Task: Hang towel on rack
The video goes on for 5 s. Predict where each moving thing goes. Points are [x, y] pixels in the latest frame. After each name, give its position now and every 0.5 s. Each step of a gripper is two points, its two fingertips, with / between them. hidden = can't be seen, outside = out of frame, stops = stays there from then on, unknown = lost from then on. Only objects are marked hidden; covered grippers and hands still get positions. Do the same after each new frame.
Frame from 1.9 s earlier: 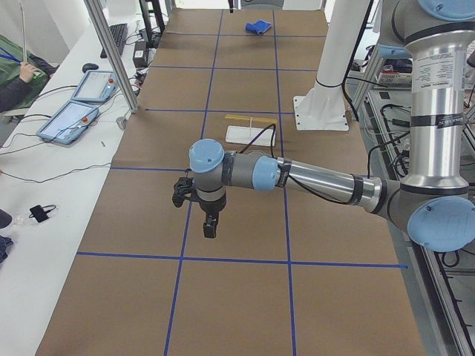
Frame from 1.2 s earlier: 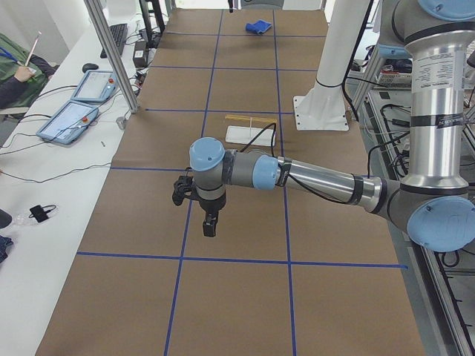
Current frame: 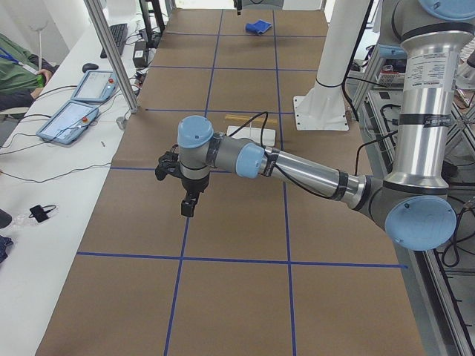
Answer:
blue towel: [258, 27] [258, 27] [258, 27] [258, 27] [256, 28] [252, 28] [244, 27] [233, 26] [219, 25] [215, 43] [215, 61]
robot's left gripper: [190, 215]/[200, 193] [192, 217]/[202, 194] [192, 217]/[202, 194] [190, 216]/[201, 194] [190, 217]/[201, 195] [190, 217]/[201, 195] [189, 216]/[200, 194] [177, 205]/[189, 184] [168, 189]/[181, 169] [173, 150]/[179, 130] [195, 118]/[190, 100]
robot's right gripper: [242, 15]/[239, 8] [246, 23]/[243, 16] [249, 25]/[249, 20] [250, 25]/[251, 21] [250, 24]/[250, 24] [247, 22]/[247, 22] [238, 16]/[238, 16] [223, 10]/[223, 10] [212, 17]/[212, 17] [211, 33]/[211, 33] [213, 52]/[213, 52]

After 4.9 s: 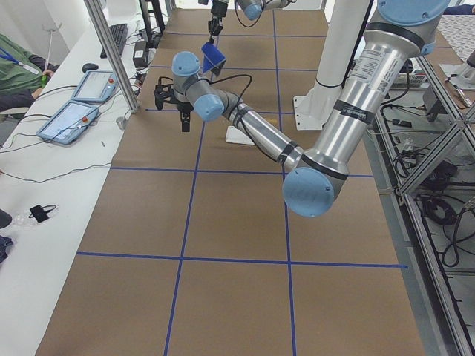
blue towel: [213, 58] [219, 71] [225, 85] [228, 92] [229, 94] [229, 95] [229, 97] [228, 98] [227, 100] [231, 103] [237, 107]
robot's left gripper: [189, 126]/[187, 107] [210, 103]/[201, 87] [219, 96]/[210, 82] [224, 93]/[217, 82] [225, 91]/[218, 80] [226, 91]/[220, 81] [225, 90]/[222, 84] [224, 86]/[224, 86] [225, 85]/[224, 85] [228, 84]/[227, 83] [241, 88]/[241, 87]
robot's right gripper: [212, 46]/[212, 46] [218, 64]/[218, 64] [224, 73]/[224, 73] [226, 75]/[226, 75] [228, 78]/[228, 78] [229, 78]/[229, 78] [229, 78]/[229, 78] [228, 78]/[228, 78] [226, 75]/[223, 73] [221, 66]/[215, 60] [215, 61]/[211, 53]

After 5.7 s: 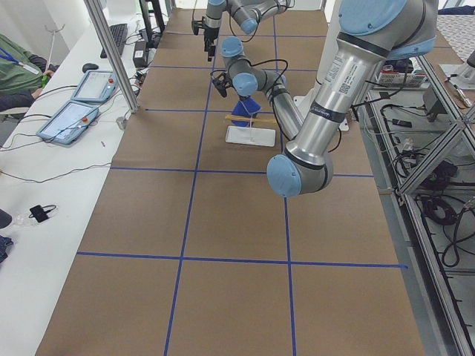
blue towel: [245, 111] [244, 115] [242, 119] [241, 123] [240, 125] stops
robot's left gripper: [242, 100]/[242, 100] [237, 114]/[236, 114] [231, 127]/[231, 127] [228, 136]/[227, 135] [227, 143]/[221, 128] [210, 155]/[211, 140] [185, 180]/[194, 164] [182, 228]/[188, 206] [200, 250]/[203, 224] [200, 243]/[203, 217] [198, 244]/[207, 219]
robot's right gripper: [210, 60]/[206, 51] [209, 60]/[206, 51] [207, 58]/[204, 49] [206, 54]/[203, 45] [203, 47]/[200, 38] [203, 33]/[200, 25] [211, 18]/[209, 10] [219, 6]/outside [225, 6]/outside stops

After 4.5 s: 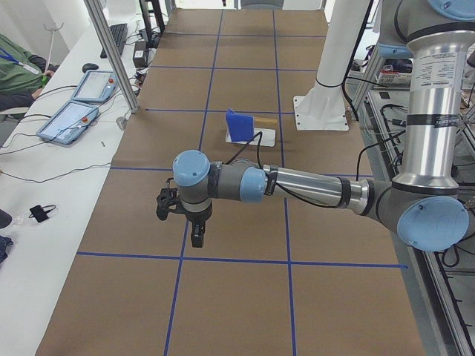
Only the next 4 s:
robot's left gripper: [200, 243]/[204, 217] [198, 244]/[206, 219] [199, 244]/[208, 219] [200, 246]/[209, 221] stops

